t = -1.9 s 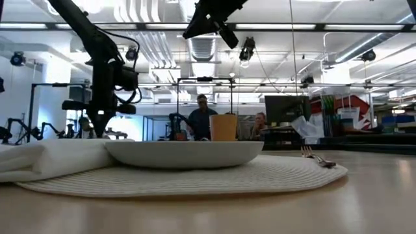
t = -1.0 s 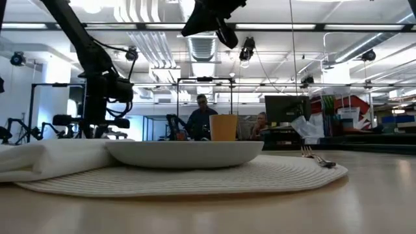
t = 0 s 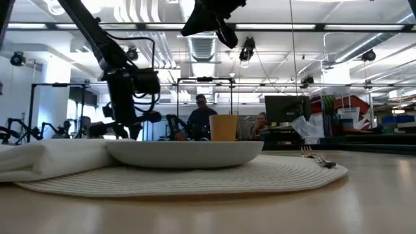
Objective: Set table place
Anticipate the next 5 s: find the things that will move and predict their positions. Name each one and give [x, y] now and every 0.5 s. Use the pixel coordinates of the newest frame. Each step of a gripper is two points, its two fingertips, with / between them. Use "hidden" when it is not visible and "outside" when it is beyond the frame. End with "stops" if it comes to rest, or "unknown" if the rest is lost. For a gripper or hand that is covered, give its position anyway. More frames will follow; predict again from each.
round woven placemat: [182, 174] [182, 174] [182, 174] [182, 174] [182, 174] [182, 174] [188, 179] [212, 197] stops
white plate: [184, 154] [184, 154] [184, 154] [184, 154] [184, 154] [184, 154] [192, 155] [224, 160] [230, 162] stops
copper fork: [318, 158] [318, 158] [318, 158] [318, 158] [318, 158] [318, 158] [330, 159] [378, 165] [385, 164] stops
orange cup: [223, 132] [223, 132] [223, 132] [223, 132] [223, 132] [223, 132] [223, 132] [225, 132] [234, 132] stops
left gripper: [127, 145]/[133, 144] [161, 140]/[165, 139] [119, 121]/[122, 121] [90, 141]/[94, 141] [86, 148]/[92, 147] [89, 152]/[94, 151] [118, 153]/[122, 153] [170, 152]/[173, 152] [203, 147]/[207, 147] [182, 140]/[190, 139] [189, 139]/[197, 138]
right gripper: [181, 34]/[184, 36] [181, 34]/[184, 36] [181, 33]/[185, 35] [181, 33]/[185, 35] [182, 34]/[185, 37] [186, 39]/[190, 41] [188, 40]/[191, 42] [188, 40]/[192, 43] [192, 37]/[195, 40] [218, 29]/[221, 31] [269, 29]/[273, 31]

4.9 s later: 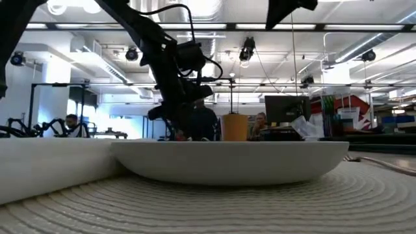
copper table knife: hidden hidden hidden hidden hidden hidden [166, 103] [192, 95] [239, 86] [294, 93] [336, 107]
left gripper: [188, 139]/[196, 138] [192, 139]/[201, 137] [194, 142]/[206, 140] [196, 152]/[208, 151] [199, 154]/[207, 153] [199, 152]/[203, 152] [200, 109]/[203, 108] [220, 83]/[224, 80] [264, 71]/[269, 67] [314, 82]/[321, 77] [348, 105]/[356, 99]
right gripper: [266, 29]/[269, 30] [282, 33]/[286, 34] [296, 36]/[300, 38] [297, 36]/[300, 37] [297, 35]/[301, 36] [297, 34]/[302, 36] [307, 24]/[311, 26] [317, 32]/[322, 34] [321, 39]/[326, 40] [324, 41]/[329, 41] [325, 40]/[330, 41]

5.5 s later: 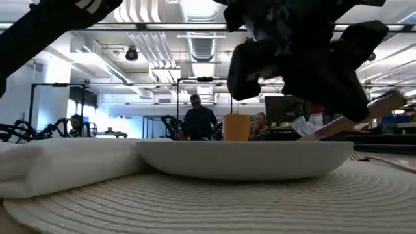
copper table knife: [351, 119] [346, 134] [342, 148] [335, 160] [335, 161] [341, 170] stops
round woven placemat: [222, 196] [219, 197] [216, 197] [213, 198] [211, 198] stops
white plate: [244, 159] [236, 159] [227, 159] [220, 159] [216, 160] [209, 161] stops
white cloth napkin: [73, 166] [68, 167] [63, 168] [58, 169] [56, 169] [52, 168] stops
copper fork: [389, 162] [385, 163] [382, 163] [379, 163] [376, 162] [372, 162] stops
left gripper: [358, 123]/[366, 117] [352, 137]/[361, 133] [346, 152]/[355, 148] [339, 165]/[348, 162] [335, 166]/[346, 162] [341, 159]/[356, 155] [317, 56]/[326, 52] [213, 38]/[218, 36] [163, 56]/[191, 49] [149, 60]/[179, 53] [146, 63]/[177, 56]
right gripper: [325, 40]/[330, 41] [325, 40]/[330, 40] [325, 39]/[330, 40] [325, 39]/[330, 40] [325, 39]/[330, 40] [325, 38]/[330, 38] [327, 33]/[332, 33] [361, 79]/[367, 79] [312, 137]/[319, 138] [247, 157]/[255, 158] [254, 164]/[263, 165]

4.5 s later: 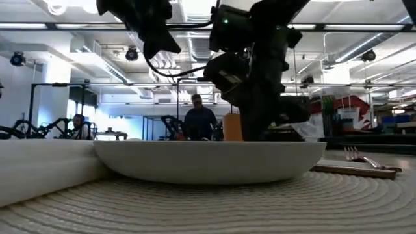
copper table knife: [341, 170] [341, 170] [314, 167] [293, 163] [280, 159] [283, 160] [283, 160] [283, 160] [283, 160] [279, 160] [278, 160]
round woven placemat: [208, 198] [208, 198] [207, 196] [213, 182] [220, 170] [222, 170] stops
white plate: [209, 161] [209, 161] [201, 160] [204, 156] [210, 152] [213, 152] stops
white cloth napkin: [52, 168] [52, 168] [50, 170] [60, 163] [72, 157] [76, 156] stops
copper fork: [372, 162] [372, 162] [354, 160] [344, 158] [338, 156] stops
left gripper: [149, 60]/[179, 53] [146, 63]/[177, 56] stops
right gripper: [247, 157]/[255, 158] [254, 164]/[263, 165] [241, 163]/[248, 163] [242, 158]/[248, 159] [246, 149]/[250, 150] [234, 131]/[238, 132] [212, 143]/[218, 144] [214, 147]/[221, 148] [216, 151]/[224, 152] [229, 154]/[236, 154] [234, 152]/[240, 153]

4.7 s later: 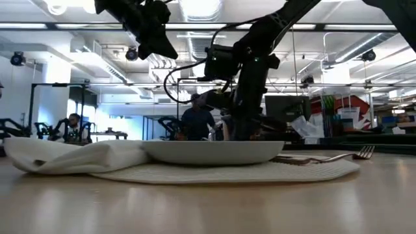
round woven placemat: [224, 169] [225, 169] [226, 169] [226, 169] [226, 169] [228, 169] [234, 168] [240, 168] stops
white plate: [213, 152] [214, 152] [215, 152] [215, 152] [215, 152] [216, 152] [222, 152] [226, 151] stops
white cloth napkin: [78, 156] [79, 156] [80, 156] [81, 156] [81, 156] [83, 156] [93, 155] [103, 155] stops
copper fork: [339, 157] [341, 156] [343, 156] [344, 156] [344, 156] [345, 156] [348, 156] stops
right gripper: [235, 155]/[240, 155] [233, 150]/[239, 151] [232, 146]/[237, 147] [232, 147]/[239, 147] [234, 154]/[246, 155] [242, 156]/[249, 157] [251, 155]/[256, 156] [254, 152]/[259, 152] [252, 151]/[259, 151] [258, 154]/[264, 154] [262, 155]/[267, 155]

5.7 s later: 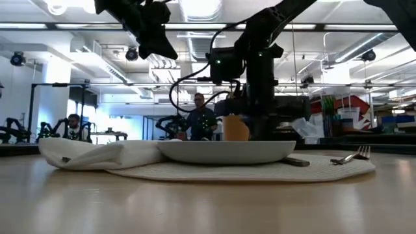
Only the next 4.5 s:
left gripper: [144, 60]/[177, 58] [144, 60]/[177, 58] [144, 60]/[177, 58] [144, 60]/[177, 58] [144, 60]/[177, 58] [144, 60]/[177, 58] [140, 74]/[174, 75] [177, 81]/[198, 79] [214, 86]/[222, 84] [193, 93]/[199, 92]
right gripper: [257, 155]/[262, 155] [264, 155]/[269, 155] [259, 150]/[265, 150] [255, 154]/[261, 154] [253, 150]/[259, 150] [251, 144]/[257, 144] [293, 118]/[299, 118] [342, 89]/[348, 89] [374, 98]/[381, 98] [325, 114]/[331, 115]

